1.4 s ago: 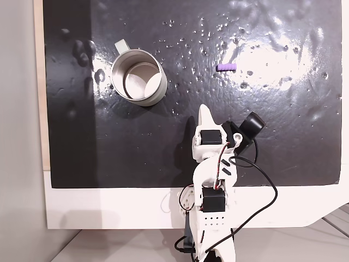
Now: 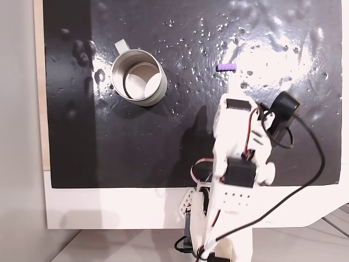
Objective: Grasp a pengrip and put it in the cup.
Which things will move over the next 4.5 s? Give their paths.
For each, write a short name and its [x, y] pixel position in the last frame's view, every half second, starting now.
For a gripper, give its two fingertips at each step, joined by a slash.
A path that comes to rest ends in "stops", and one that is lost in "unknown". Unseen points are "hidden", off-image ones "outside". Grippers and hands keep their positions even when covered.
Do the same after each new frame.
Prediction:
purple pen grip: [226, 68] [226, 68] [226, 68] [227, 67] [238, 55] [246, 43] hidden hidden hidden hidden
gripper: [230, 92]/[233, 84] [238, 79]/[244, 61] [232, 70]/[236, 53] [233, 69]/[234, 67] [243, 58]/[243, 57] [261, 40]/[261, 39] [181, 44]/[181, 43] [152, 58]/[151, 57] [134, 68]/[133, 66] [134, 67]/[120, 40]

